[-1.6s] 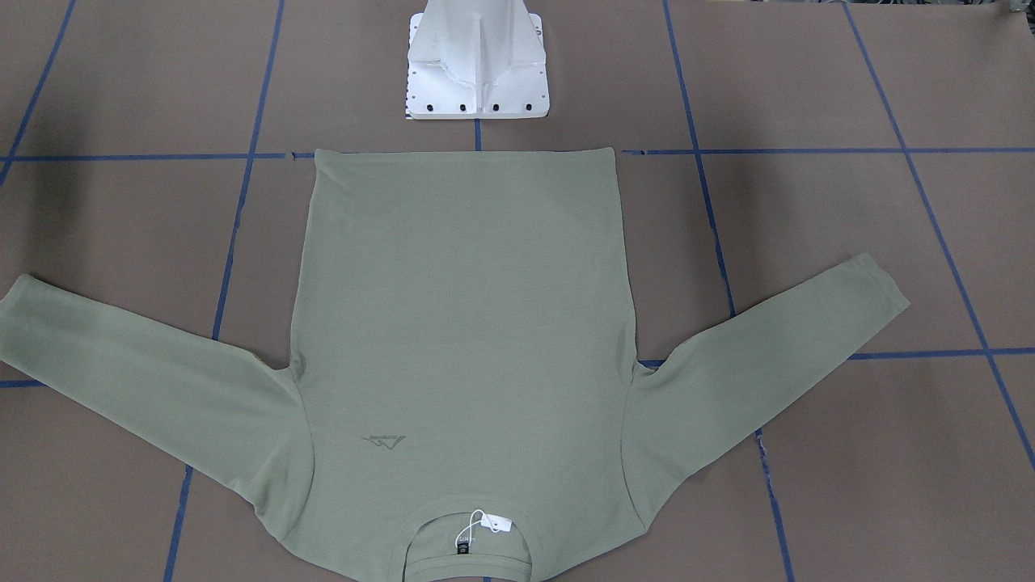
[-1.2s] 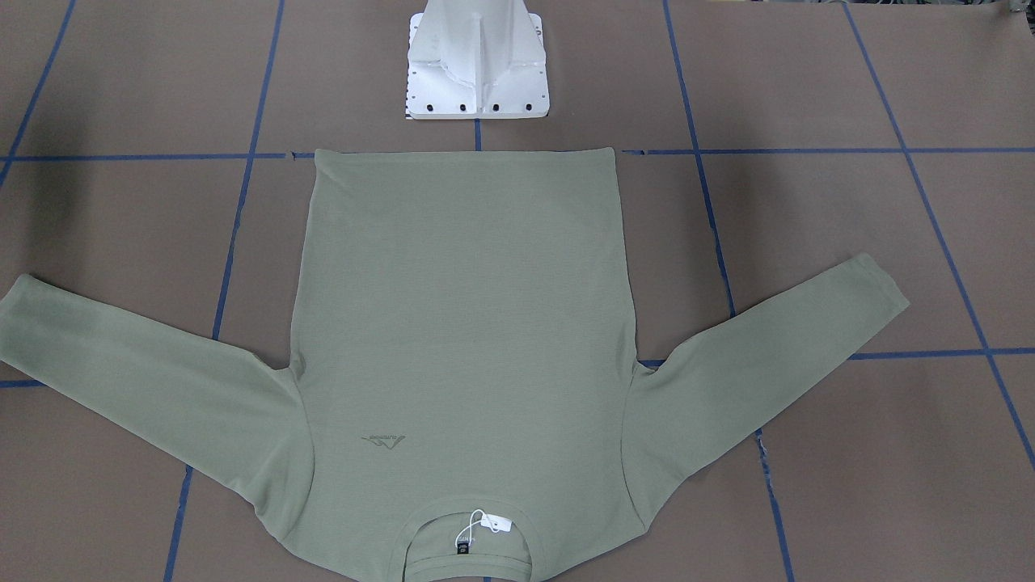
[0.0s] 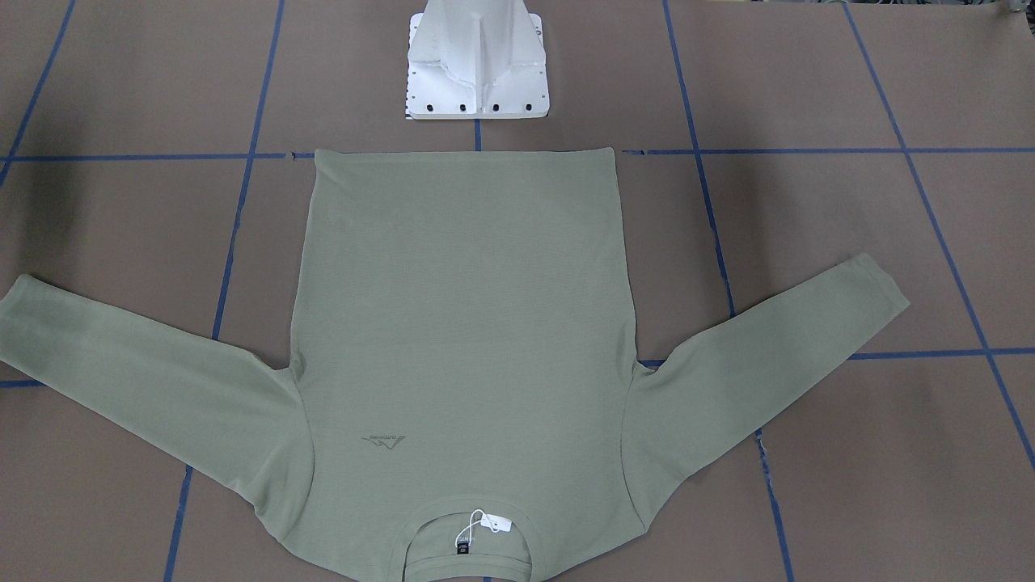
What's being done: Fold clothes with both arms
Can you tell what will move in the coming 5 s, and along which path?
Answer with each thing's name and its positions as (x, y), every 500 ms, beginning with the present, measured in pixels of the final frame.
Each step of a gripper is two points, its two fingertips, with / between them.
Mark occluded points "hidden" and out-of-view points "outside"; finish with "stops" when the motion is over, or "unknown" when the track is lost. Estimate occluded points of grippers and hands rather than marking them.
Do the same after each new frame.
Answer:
green long-sleeved shirt: (459, 370) (459, 370) (459, 370) (459, 370) (459, 370) (459, 370) (462, 370) (474, 371) (486, 372) (495, 371) (504, 370)
robot's left gripper: outside outside stops
robot's right gripper: outside outside (12, 335)/outside (8, 336)/outside (4, 335)/outside outside outside (102, 331)/(100, 331) (283, 350)/(282, 349) (494, 331)/(493, 331) (608, 337)/(606, 337)

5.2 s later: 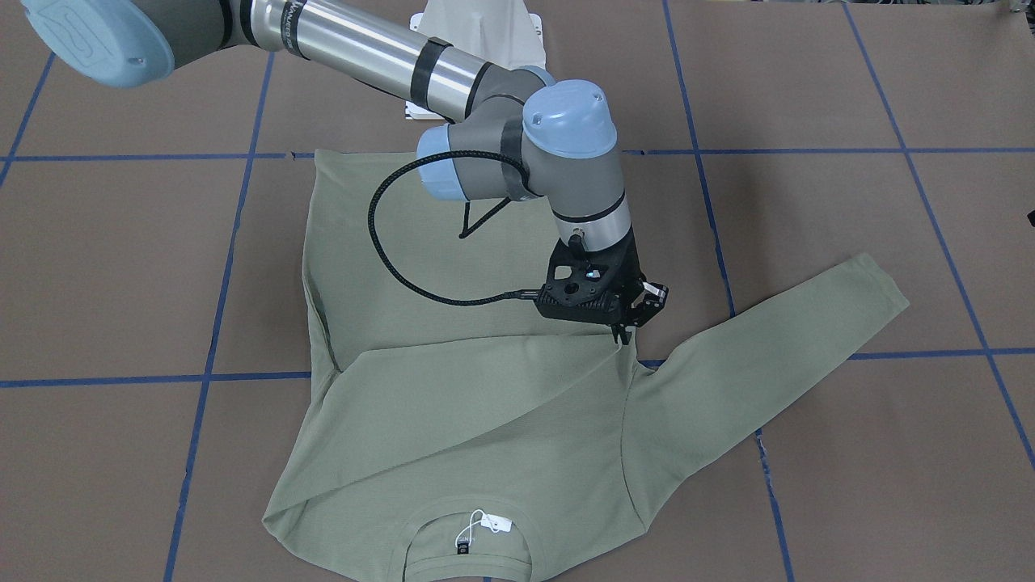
robot's left gripper: outside/(1032, 224) outside/(1031, 224) outside/(1030, 224) outside/(1023, 225) (1032, 289)/(981, 269) (976, 309)/(931, 297) (945, 314)/(902, 305) (938, 312)/(896, 306) (931, 313)/(888, 309) (916, 304)/(875, 301) (905, 303)/(874, 300)
robot's right gripper: (622, 340)/(620, 340) (639, 360)/(637, 360) (645, 382)/(642, 382) (676, 385)/(632, 379) (682, 365)/(615, 358) (587, 354)/(524, 343) (438, 335)/(381, 328) (306, 305)/(252, 303) (273, 300)/(219, 299) stops

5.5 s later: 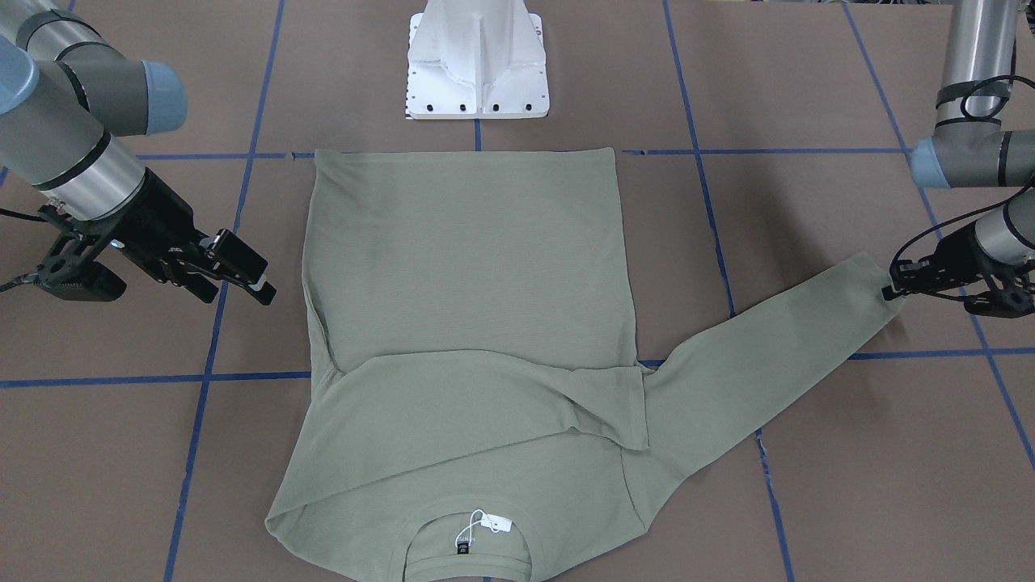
green long-sleeved shirt: (508, 370) (506, 370) (494, 372) (481, 373) (472, 371) stops
robot's left gripper: (888, 298)/(881, 297) (869, 286)/(868, 286) (781, 302)/(780, 302) (561, 329)/(560, 329) (356, 354)/(355, 355) (320, 361)/(319, 361) (298, 365)/(297, 366) (301, 356)/(282, 359) (313, 325)/(263, 329) (401, 256)/(356, 251) (508, 185)/(470, 171)
robot's right gripper: (271, 300)/(218, 298) (270, 299)/(217, 297) (214, 295)/(160, 294) (113, 298)/(54, 299) (75, 291)/(16, 292) (61, 287)/(2, 289) (59, 285)/(1, 287) (60, 287)/(2, 289) (76, 282)/(22, 282) (189, 253)/(145, 249) (304, 205)/(267, 199)

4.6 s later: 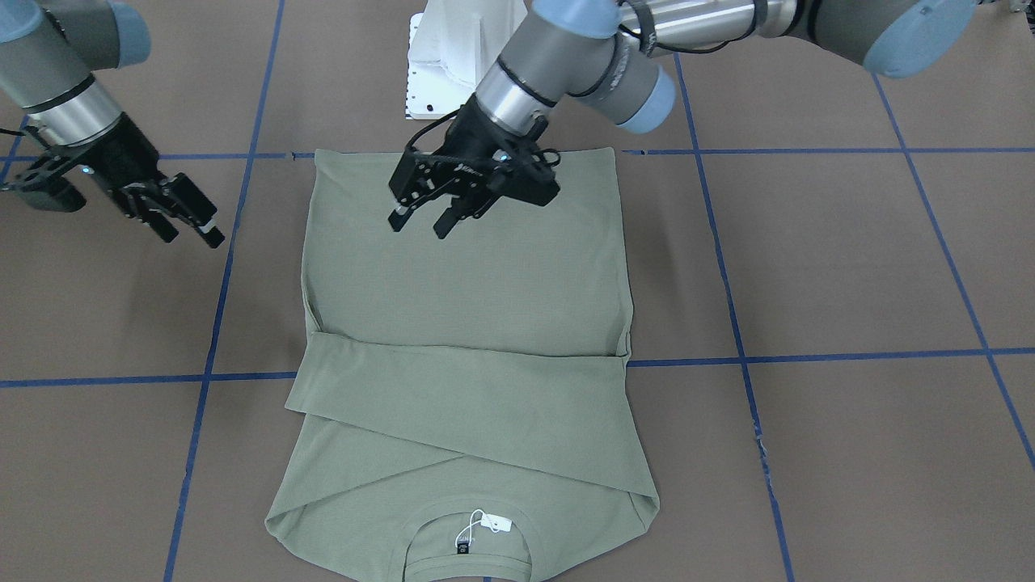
robot's left gripper: (430, 239)/(388, 232) (513, 180)/(475, 165) (517, 173)/(479, 155) (519, 175)/(481, 157) (520, 177)/(482, 159) (521, 178)/(483, 160) (522, 179)/(484, 161) (529, 176)/(493, 161) (568, 160)/(536, 152) (588, 161)/(555, 161) (608, 162)/(576, 170)
robot's right gripper: (218, 245)/(175, 240) (317, 194)/(281, 188) (343, 157)/(310, 151) (340, 153)/(312, 145) (336, 156)/(314, 147) (332, 158)/(318, 152) (327, 156)/(324, 155) (328, 151)/(327, 151) (331, 144)/(330, 144) (336, 139)/(335, 138) (338, 137)/(338, 137)

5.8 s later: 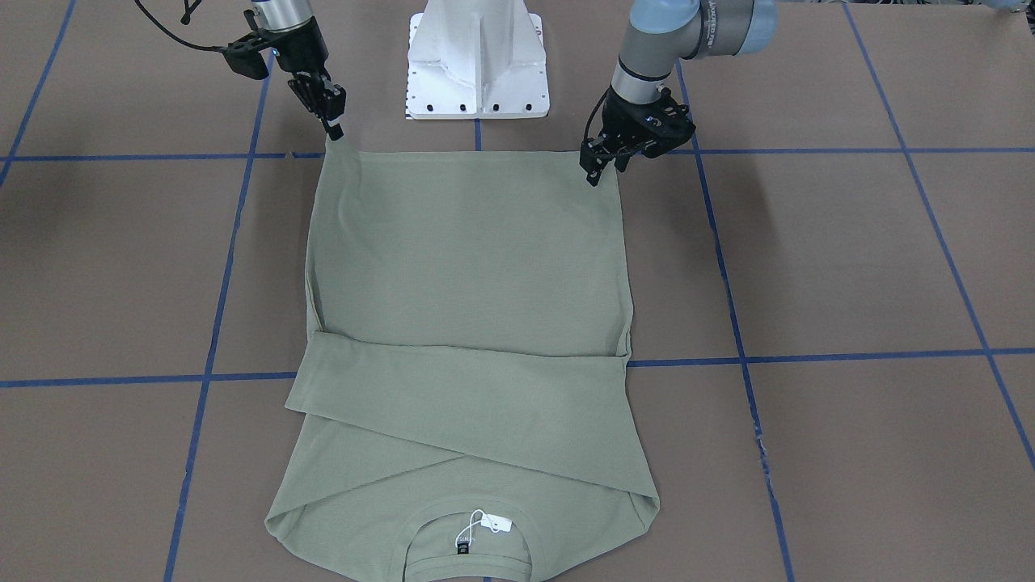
green long-sleeved shirt: (466, 370) (466, 370) (466, 370) (466, 370) (467, 359) (468, 340) (470, 320) (473, 331) (476, 356) (479, 380) (480, 387)
robot's left gripper: (616, 172)/(590, 185) (622, 161)/(596, 174) (616, 153)/(592, 165) (605, 156)/(599, 159) (592, 124)/(590, 125) (577, 76)/(576, 77) (581, 84)/(580, 84) (599, 125)/(597, 126) (629, 223)/(627, 223) (659, 304)/(658, 304) (680, 373)/(679, 374)
robot's right gripper: (337, 139)/(337, 139) (336, 140)/(335, 140) (336, 140)/(335, 140) (335, 140)/(335, 140) (335, 138)/(334, 137) (326, 111)/(325, 111) (315, 96)/(314, 96) (308, 134)/(307, 133) (310, 241)/(309, 240) (298, 360)/(297, 359) (301, 434)/(300, 433)

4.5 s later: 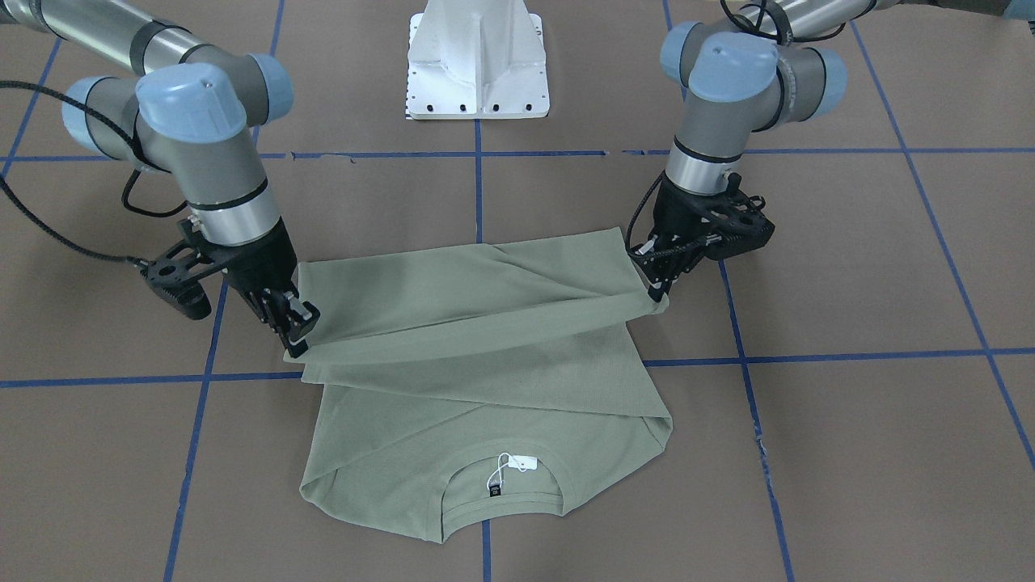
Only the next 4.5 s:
robot's left gripper: (656, 298)/(654, 298) (680, 368)/(679, 368) (681, 413)/(680, 413) (681, 421)/(680, 422) (685, 424)/(680, 426) (685, 421)/(673, 425) (680, 399)/(666, 403) stops
robot's right gripper: (300, 352)/(299, 351) (300, 430)/(298, 429) (304, 469)/(302, 468) (298, 481)/(296, 480) (309, 485)/(301, 478) (315, 480)/(297, 465) (294, 376)/(275, 365) (302, 316)/(279, 302) (319, 320)/(295, 306) (321, 310)/(316, 307)

